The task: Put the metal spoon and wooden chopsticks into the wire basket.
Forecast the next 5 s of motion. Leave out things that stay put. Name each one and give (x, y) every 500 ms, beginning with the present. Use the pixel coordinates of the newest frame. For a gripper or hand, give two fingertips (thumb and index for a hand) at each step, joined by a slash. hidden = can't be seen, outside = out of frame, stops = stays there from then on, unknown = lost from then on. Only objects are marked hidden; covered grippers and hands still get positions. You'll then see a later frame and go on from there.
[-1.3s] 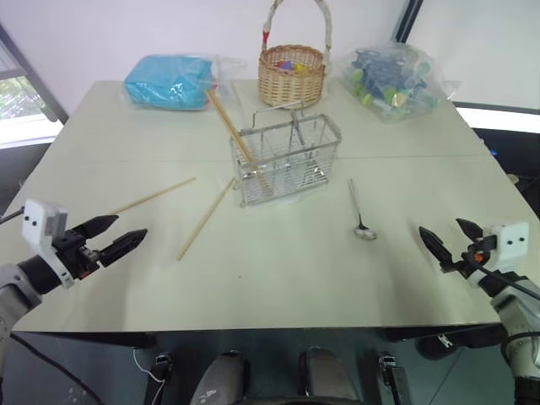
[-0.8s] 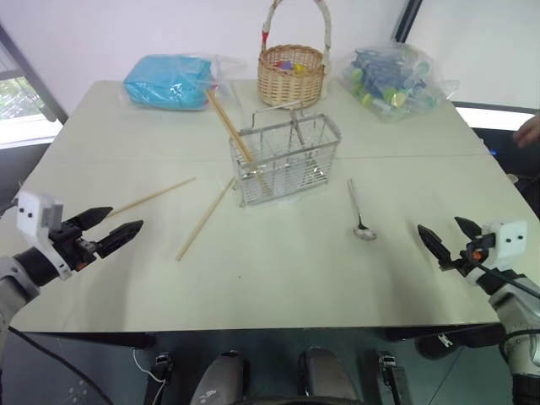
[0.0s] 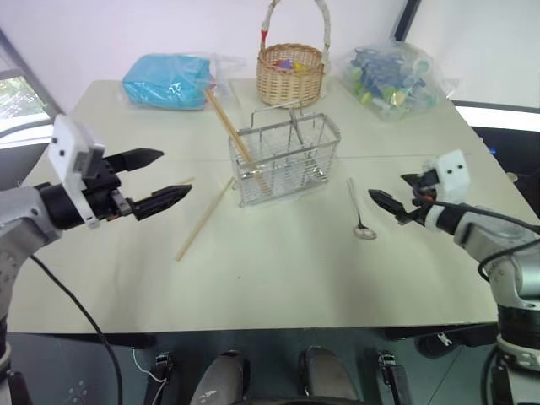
metal spoon: (360, 215) (357, 214) (354, 212) (354, 208) (361, 103) (310, 76) (303, 124) (302, 143) (307, 143) (311, 143) (314, 143)
wooden chopstick: (143, 200) (141, 201) (139, 201) (138, 202) (128, 207) (128, 207) (128, 207) (128, 207) (135, 203) (138, 202) (140, 201)
wooden chopstick: (205, 219) (204, 220) (203, 220) (202, 220) (194, 224) (194, 224) (194, 224) (194, 224) (199, 221) (202, 220) (203, 219)
left gripper: (165, 153)/(192, 186) (184, 152)/(209, 189) (202, 151)/(226, 191) (218, 149)/(238, 191) (213, 132)/(237, 174) (207, 118)/(233, 159) (192, 110)/(221, 148) (147, 132)/(180, 160) (117, 172)/(141, 197) (131, 182)/(152, 204) (142, 190)/(158, 205)
right gripper: (368, 190)/(400, 175) (359, 193)/(382, 183) (350, 196)/(364, 191) (347, 197)/(352, 195) (357, 95)/(362, 93) (308, 62)/(313, 60) (306, 66)/(332, 64) (328, 51)/(359, 24) (315, 216)/(324, 179) (316, 203)/(331, 172) (323, 196)/(342, 168)
human hand: outside outside outside outside (523, 160)/(516, 157) (523, 147)/(521, 141) (515, 149)/(513, 143) outside (521, 157)/(518, 151) (524, 161)/(521, 155) (526, 163)/(524, 157)

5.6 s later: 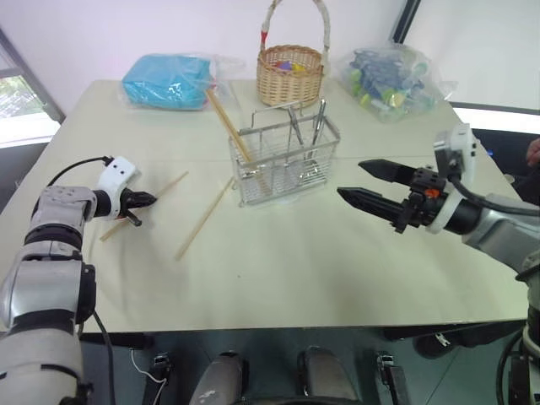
wooden chopstick: (144, 206) (146, 205) (155, 69) (182, 10) (211, 29) (233, 53) (242, 68) (246, 92) (249, 120) (250, 126) (252, 126)
left gripper: (155, 197)/(158, 200) (157, 195)/(159, 198) (154, 65)/(159, 68) (175, 0)/(181, 0) (208, 0)/(213, 1) (233, 15)/(238, 17) (244, 33)/(249, 35) (244, 63)/(254, 65) (233, 59)/(267, 64) (187, 43)/(226, 57) (172, 132)/(204, 145)
right gripper: (337, 189)/(358, 164) (336, 187)/(358, 162) (329, 202)/(346, 171) (326, 199)/(341, 166) (319, 198)/(336, 165) (315, 198)/(332, 167) (315, 198)/(332, 166) (314, 194)/(333, 164) (315, 193)/(334, 164) (319, 199)/(335, 167) (326, 219)/(337, 181)
human hand: (529, 165)/(526, 159) (523, 171)/(517, 165) (520, 160)/(513, 154) (525, 161)/(518, 154) (523, 161)/(516, 153) (522, 160)/(514, 151) (522, 161)/(514, 151) (523, 162)/(515, 153) stops

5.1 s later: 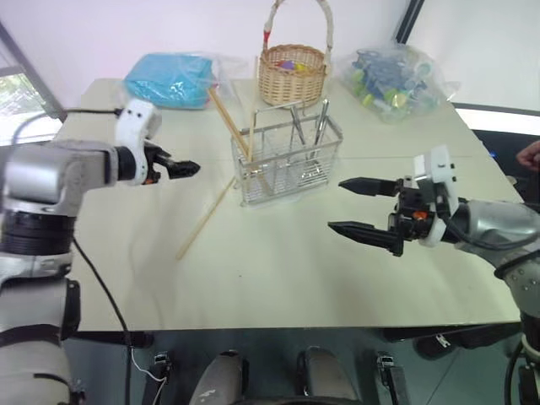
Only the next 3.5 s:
wooden chopstick: (205, 219) (206, 219) (201, 216) (171, 211) (138, 176) (135, 91) (160, 36) (246, 68)
left gripper: (171, 155)/(201, 167) (200, 173)/(223, 189) (211, 183)/(224, 194) (186, 182)/(190, 186) (142, 142)/(146, 144) (125, 53)/(130, 54) (143, 4)/(150, 4) (244, 23)/(249, 25)
right gripper: (327, 224)/(337, 184) (317, 228)/(329, 188) (312, 231)/(325, 192) (311, 233)/(322, 191) (311, 233)/(320, 188) (312, 223)/(321, 181) (314, 217)/(325, 177) (316, 211)/(332, 174)
human hand: (524, 165)/(516, 157) (519, 163)/(512, 156) (504, 157)/(494, 149) (489, 150)/(479, 142) outside outside outside outside

